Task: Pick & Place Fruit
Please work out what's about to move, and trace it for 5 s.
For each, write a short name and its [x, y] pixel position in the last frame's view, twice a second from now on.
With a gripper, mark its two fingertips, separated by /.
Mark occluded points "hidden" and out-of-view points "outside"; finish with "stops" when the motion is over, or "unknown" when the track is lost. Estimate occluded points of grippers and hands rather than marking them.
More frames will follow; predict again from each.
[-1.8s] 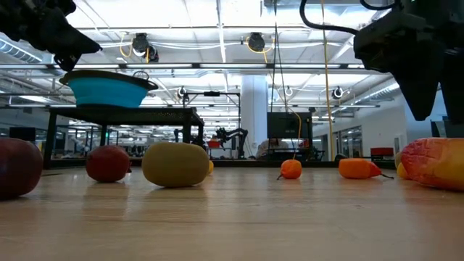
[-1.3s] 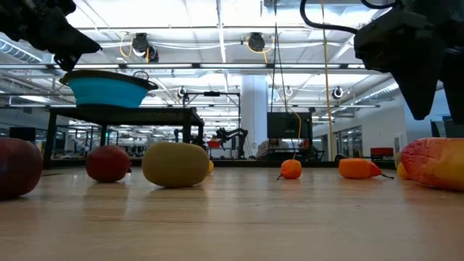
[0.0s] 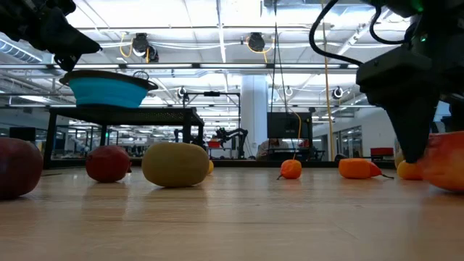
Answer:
red and yellow mango: [457, 162] [460, 161] [461, 160] [439, 128] [336, 28] [309, 21] [282, 13] [270, 6] [266, 2] hidden hidden
robot's left gripper: [100, 50]/[99, 48] [100, 50]/[99, 48] [100, 50]/[99, 48] [99, 48]/[98, 46] [95, 42]/[94, 41] [91, 37]/[90, 35] [98, 14]/[97, 12] stops
robot's right gripper: [411, 163]/outside [429, 164]/outside [442, 165]/outside [401, 127]/[429, 147] [310, 19]/[321, 51] outside/[294, 20] outside outside outside outside outside

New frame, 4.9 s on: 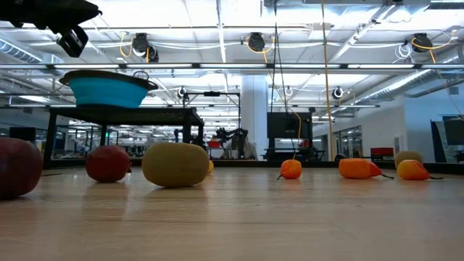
red and yellow mango: hidden hidden hidden [241, 4] [240, 18] [240, 18] [240, 16] [239, 14] [238, 9] [238, 6] [238, 11]
robot's left gripper: [99, 12]/[97, 10] [99, 12]/[97, 10] [103, 18]/[102, 15] [146, 9]/[145, 7] [184, 7]/[183, 4] [216, 6]/[216, 4] [215, 17]/[215, 2] [223, 28]/outside [228, 30]/outside [241, 24]/outside [242, 20]/outside
robot's right gripper: outside outside outside outside/[242, 9] [237, 0]/[241, 21] [237, 3]/[241, 23] outside/[240, 19] outside/[240, 17] outside/[239, 7] stops

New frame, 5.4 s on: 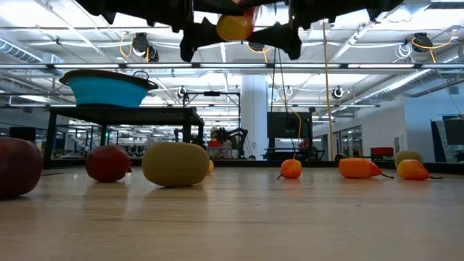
red and yellow mango: [236, 19] [230, 22] [211, 22] [191, 31] [169, 37] [145, 52] [124, 63] [114, 75] [105, 83] [99, 86] [99, 89]
robot's left gripper: [239, 32]/[242, 11] [232, 39]/[238, 21] [209, 36]/[217, 21] [190, 43]/[199, 33] [164, 49]/[174, 42] [142, 57]/[155, 54] [114, 70]/[128, 69] [107, 81]/[121, 82] [102, 90]/[116, 91] [90, 91]/[104, 93] [89, 96]/[104, 99]
robot's right gripper: [240, 9]/[245, 39] [265, 15]/[267, 40] [281, 14]/[281, 18] [311, 15]/[311, 15] [327, 19]/[327, 19] [327, 26]/[327, 26] [326, 30]/[326, 30] stops

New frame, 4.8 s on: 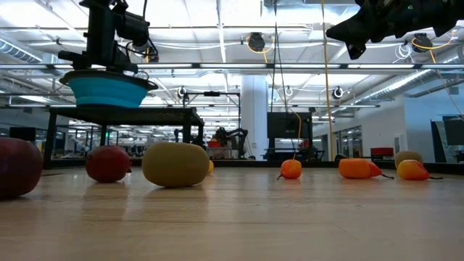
robot's left gripper: [87, 96]/[102, 99] [94, 97]/[109, 99] [92, 97]/[112, 99] [111, 64]/[130, 62] [114, 42]/[124, 39] [126, 31]/[127, 31] [141, 29]/[141, 28] [139, 19]/[139, 18] [126, 14]/[126, 14] [115, 16]/[115, 15] [115, 16]/[114, 15]
robot's right gripper: [327, 33]/[327, 33] [327, 33]/[327, 33] [327, 33]/[327, 33] [327, 33]/[327, 33] [327, 33]/[326, 33] [322, 43]/[322, 43] [315, 63]/[315, 63] [318, 71]/[318, 72] [329, 79]/[330, 79] [369, 101]/[370, 101] [381, 116]/[395, 113]

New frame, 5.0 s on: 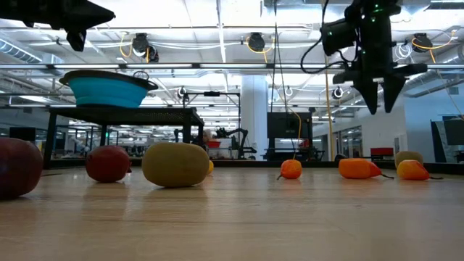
brown kiwi: [409, 161] [409, 161] [409, 161] [409, 161] [406, 161] [391, 160] [326, 119] [299, 47] [303, 13] hidden hidden
robot's right gripper: [380, 114]/[393, 112] [398, 131]/[426, 124] [390, 143]/[423, 137] [398, 157]/[433, 152] [395, 167]/[430, 165] [394, 167]/[418, 166] [307, 119]/[319, 132] [292, 29]/[290, 46] outside/[296, 14] outside outside

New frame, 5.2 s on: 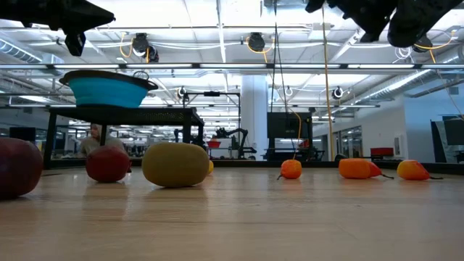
brown kiwi: hidden hidden hidden [281, 20] [280, 43] [271, 29] [261, 15] [252, 1] stops
robot's left gripper: [115, 18]/[114, 17] [115, 18]/[114, 17] [114, 17]/[114, 16] [116, 20]/[115, 18] [131, 11]/[131, 10] [162, 13]/[162, 12] outside outside outside outside outside
robot's right gripper: outside outside outside [276, 11]/[274, 30] [272, 38]/[277, 47] [271, 24]/[275, 30] outside/[262, 7] outside outside outside/[243, 0] outside/[238, 7]

